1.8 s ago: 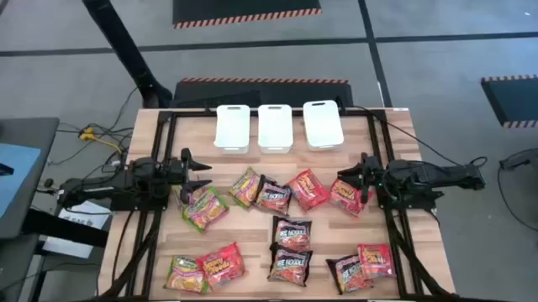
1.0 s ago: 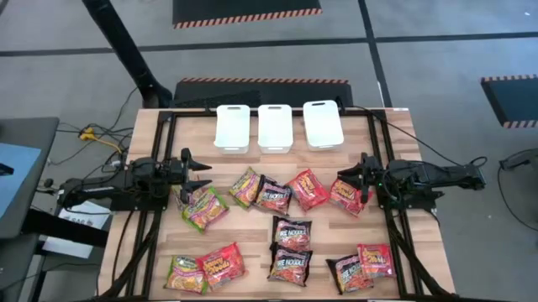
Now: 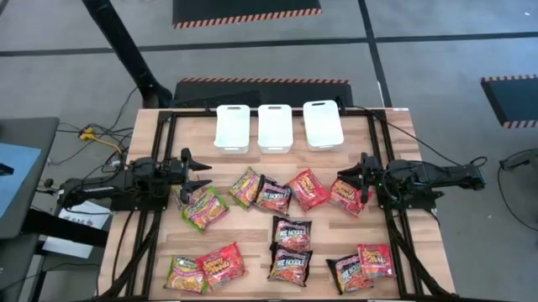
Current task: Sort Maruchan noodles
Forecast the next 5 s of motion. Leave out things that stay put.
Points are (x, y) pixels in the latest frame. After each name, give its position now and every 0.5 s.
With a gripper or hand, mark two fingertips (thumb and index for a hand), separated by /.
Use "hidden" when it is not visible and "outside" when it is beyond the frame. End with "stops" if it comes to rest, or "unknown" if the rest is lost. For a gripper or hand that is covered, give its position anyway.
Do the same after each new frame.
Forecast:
robot's right gripper: (337, 177)/(338, 172) (337, 177)/(338, 172) (337, 177)/(338, 172) (337, 177)/(338, 172) (337, 175)/(338, 170) (359, 155)/(357, 150) (382, 140)/(378, 131) (367, 131)/(366, 118) (341, 146)/(346, 138) (316, 168)/(324, 160) (306, 181)/(316, 175)

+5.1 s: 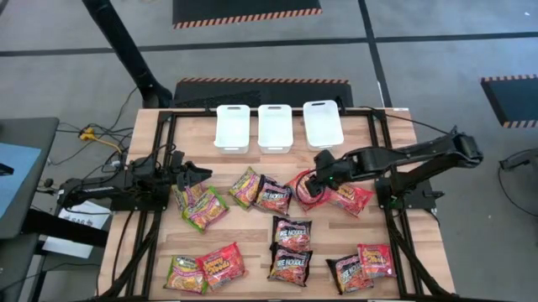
red Saucy Noods packet: (308, 190) (309, 190) (309, 191) (311, 189) (314, 185) (315, 169) (319, 135) (323, 102) (321, 99) hidden hidden
hand on the right: outside outside outside outside outside outside outside (370, 300)/(379, 297) (357, 288)/(366, 283) (350, 282)/(358, 276) (351, 284)/(358, 278)
robot's right gripper: (305, 184)/(315, 177) (305, 191)/(316, 184) (305, 194)/(316, 187) (310, 189)/(313, 188) (315, 186)/(315, 186) (318, 164)/(318, 164) (325, 127)/(325, 127) (328, 96)/(329, 96) (326, 95)/(326, 95) (322, 100)/(322, 100) (323, 103)/(323, 103)

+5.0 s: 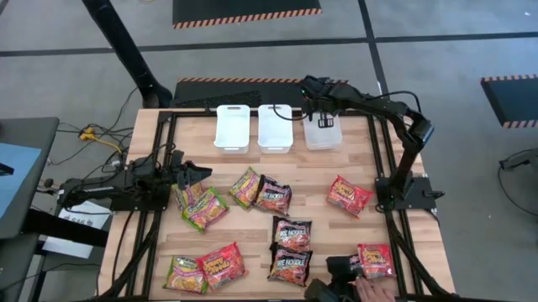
red Saucy Noods packet: hidden hidden (324, 108) (326, 112) (326, 112) (326, 114) (326, 117) stops
hand on the right: (351, 284)/(358, 278) (354, 287)/(361, 281) (356, 292)/(363, 286) (356, 294)/(365, 287) (356, 293)/(364, 286) (357, 296)/(364, 291) (357, 299)/(365, 295) (357, 298)/(365, 293) stops
robot's right gripper: (323, 103)/(323, 103) (325, 103)/(325, 103) (327, 108)/(327, 108) (330, 109)/(330, 108) (326, 111)/(326, 109) (325, 116)/(326, 114) (327, 119)/(328, 117) (329, 122)/(331, 115) (324, 126)/(327, 118) (325, 119)/(328, 112) (324, 109)/(327, 101)

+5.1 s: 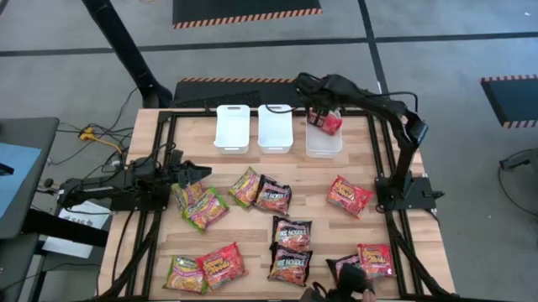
robot's left gripper: (212, 169)/(211, 172) (212, 169)/(211, 173) (209, 168)/(207, 173) (183, 149)/(177, 156) (193, 161)/(193, 169) (197, 177)/(199, 184) (196, 186)/(202, 193) (200, 194)/(207, 202) (202, 203)/(209, 211) stops
robot's right gripper: (323, 107)/(326, 99) (319, 113)/(324, 103) (312, 135)/(319, 123) (303, 166)/(312, 155) (297, 180)/(306, 169) stops

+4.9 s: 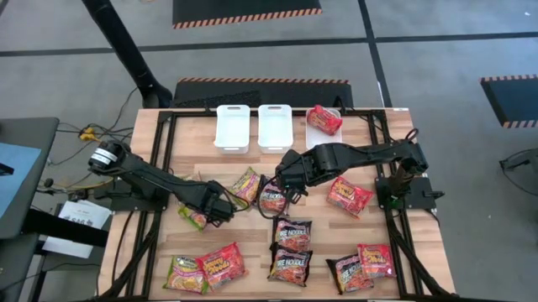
green and pink noodle packet: (201, 209) (201, 210) (202, 211) (223, 219) (222, 216) (221, 213) (221, 213) (221, 213) (220, 213) (225, 208) (228, 206)
robot's left gripper: (203, 202)/(212, 210) (211, 206)/(214, 209) (213, 210)/(216, 214) (219, 215)/(220, 216) (224, 211)/(224, 211) (219, 208)/(219, 208) (216, 211)/(218, 214) (220, 206)/(224, 213) (223, 211)/(228, 219) (222, 205)/(226, 212) (224, 210)/(224, 210)

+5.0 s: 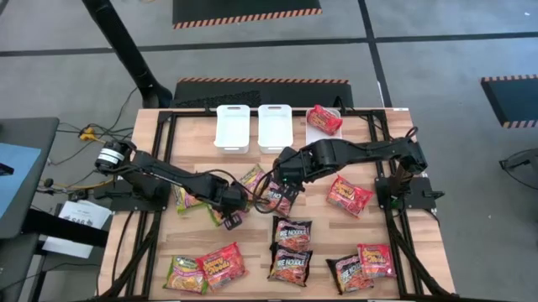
green and pink noodle packet: (228, 206) (222, 183) (218, 158) (223, 124) (228, 108) (232, 109) (235, 112) (234, 114) stops
robot's left gripper: (224, 210)/(224, 210) (222, 198)/(222, 198) (220, 162)/(220, 162) (224, 126)/(224, 126) (229, 112)/(229, 112) (232, 113)/(232, 113) (235, 115)/(235, 115) (236, 118)/(236, 118) (234, 114)/(235, 120) (231, 112)/(234, 118) (222, 119)/(225, 125)
robot's right gripper: (290, 179)/(298, 168) (289, 178)/(297, 167) (285, 178)/(293, 167) (282, 170)/(293, 161) (284, 157)/(295, 148) (287, 145)/(298, 136) (288, 144)/(298, 135) (288, 144)/(298, 135) (289, 144)/(299, 136) (288, 152)/(296, 142) (298, 170)/(306, 159)

